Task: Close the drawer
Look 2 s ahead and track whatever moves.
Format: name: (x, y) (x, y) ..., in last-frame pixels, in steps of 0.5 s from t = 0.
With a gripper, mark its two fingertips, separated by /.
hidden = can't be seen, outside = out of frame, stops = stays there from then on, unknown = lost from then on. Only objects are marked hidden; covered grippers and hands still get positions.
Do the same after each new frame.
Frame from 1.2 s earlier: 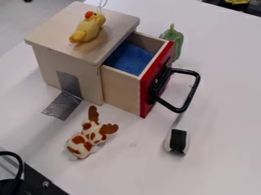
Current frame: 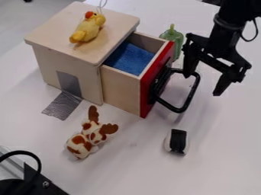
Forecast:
wooden drawer with red front: (134, 72) (132, 71) (130, 70) (103, 60) (93, 57)
black robot gripper: (186, 77)/(216, 95) (183, 87)/(202, 99) (179, 98)/(188, 103) (153, 88)/(161, 91) (141, 84)/(148, 88)

